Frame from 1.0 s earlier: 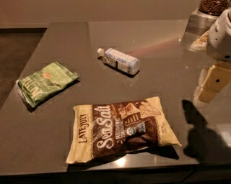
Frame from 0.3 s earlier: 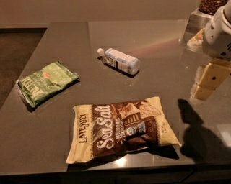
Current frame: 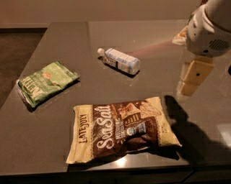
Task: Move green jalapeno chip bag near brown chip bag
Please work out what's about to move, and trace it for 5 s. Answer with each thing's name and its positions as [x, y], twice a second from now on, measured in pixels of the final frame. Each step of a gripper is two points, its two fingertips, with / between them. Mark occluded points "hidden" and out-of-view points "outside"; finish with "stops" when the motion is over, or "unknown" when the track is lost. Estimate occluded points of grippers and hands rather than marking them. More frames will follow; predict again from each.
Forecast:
green jalapeno chip bag: [47, 83] [47, 83] [47, 83] [47, 83] [47, 83] [47, 83] [47, 83] [47, 83] [46, 83] [51, 80] [62, 74]
robot gripper: [182, 99]/[173, 42] [154, 89]/[149, 37] [126, 79]/[127, 35] [97, 78]/[104, 38] [76, 79]/[85, 41] [58, 81]/[69, 45] [49, 87]/[58, 54] [47, 91]/[55, 59] [50, 88]/[53, 67] [56, 80]/[58, 68] [67, 72]/[69, 63]

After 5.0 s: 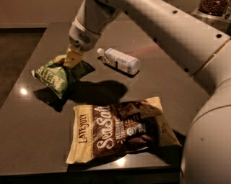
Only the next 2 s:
green jalapeno chip bag: [62, 74] [77, 74] [87, 78] [86, 77] [90, 79]
robot gripper: [67, 72]/[69, 63] [83, 72]/[83, 64] [93, 77]/[93, 68] [90, 76]/[89, 65] [89, 78]/[85, 63]

